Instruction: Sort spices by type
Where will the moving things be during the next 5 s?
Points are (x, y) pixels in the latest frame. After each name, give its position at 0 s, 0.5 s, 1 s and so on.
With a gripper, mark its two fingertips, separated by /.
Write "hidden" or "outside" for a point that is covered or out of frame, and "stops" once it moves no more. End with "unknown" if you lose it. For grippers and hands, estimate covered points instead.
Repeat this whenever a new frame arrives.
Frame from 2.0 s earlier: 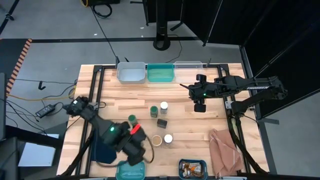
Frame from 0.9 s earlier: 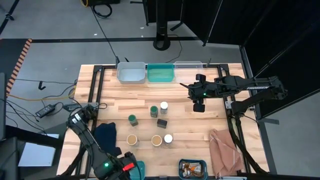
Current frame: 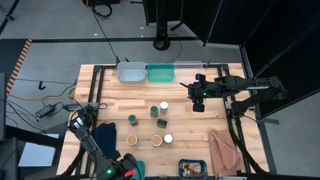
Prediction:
robot's left gripper: (126, 168)/(129, 173) (127, 171)/(131, 173) (125, 173)/(130, 174) (123, 172)/(127, 172) (124, 172)/(129, 173) (125, 173)/(130, 173) (124, 171)/(131, 172) (120, 165)/(130, 167) (117, 154)/(127, 157) (123, 147)/(133, 150) (123, 137)/(132, 142)
robot's right gripper: (188, 97)/(188, 91) (188, 97)/(188, 91) (188, 97)/(188, 91) (187, 95)/(188, 88) (187, 95)/(188, 88) (187, 95)/(188, 88) (187, 95)/(188, 88) (187, 95)/(188, 88) (178, 94)/(179, 87) (167, 120)/(166, 114) (161, 125)/(160, 119)

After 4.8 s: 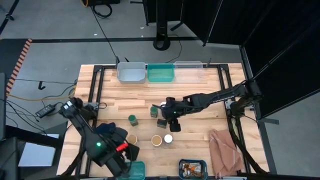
black spice tin: (162, 123) (162, 123) (162, 123) (162, 123) (162, 123) (162, 123) (162, 123) (162, 123) (163, 123) (163, 121) (162, 115)
robot's left gripper: (124, 142)/(133, 146) (123, 135)/(132, 140) (125, 132)/(132, 139) (126, 130)/(133, 137) (127, 129)/(134, 137) (127, 129)/(134, 137) (127, 129)/(134, 136) (127, 129)/(134, 137) (127, 129)/(134, 136) (128, 128)/(135, 135) (129, 123)/(136, 132)

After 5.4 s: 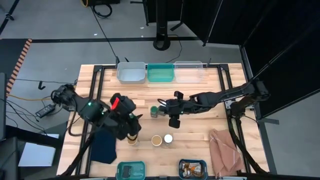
black spice tin: (162, 111) (162, 111) (161, 110) (160, 109) (160, 109) (160, 109) (160, 109) (160, 108) (158, 105) (151, 99) (136, 114)
robot's left gripper: (137, 105)/(143, 114) (147, 105)/(150, 116) (154, 104)/(154, 115) (159, 100)/(158, 110) (160, 101)/(159, 111) (161, 103)/(159, 112) (160, 106)/(159, 111) (160, 106)/(159, 110) (156, 102)/(156, 107) (149, 96)/(150, 101) (132, 112)/(136, 116)
robot's right gripper: (165, 113)/(166, 108) (164, 115)/(165, 110) (163, 114)/(164, 109) (162, 113)/(163, 108) (162, 112)/(163, 108) (161, 112)/(162, 107) (161, 112)/(162, 107) (160, 115)/(162, 104) (170, 113)/(172, 103) (180, 107)/(183, 98) (179, 107)/(182, 97)

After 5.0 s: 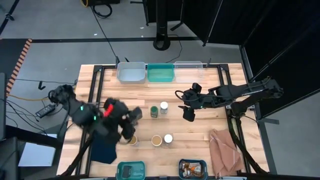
black spice tin: (136, 114) (134, 143) (132, 158) (136, 161) (139, 160) (137, 161) (135, 162) (136, 162) stops
robot's left gripper: (132, 112)/(136, 116) (133, 142)/(137, 146) (128, 160)/(132, 163) (131, 160)/(135, 163) (138, 165)/(142, 166) (133, 162)/(137, 163) (133, 163)/(137, 164) (134, 163)/(138, 164) (133, 164)/(137, 165) (134, 162)/(138, 164) (137, 160)/(141, 163)

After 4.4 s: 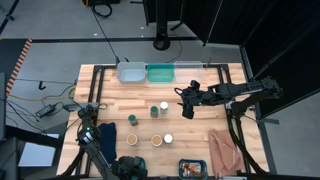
robot's left gripper: (134, 163)/(138, 164) (136, 161)/(140, 163) (136, 162)/(140, 165) (136, 163)/(139, 166) (136, 163)/(140, 167) (135, 162)/(141, 167) (138, 166)/(143, 172) (140, 157)/(146, 164) (132, 140)/(136, 147) (119, 134)/(122, 141) (127, 135)/(130, 145)

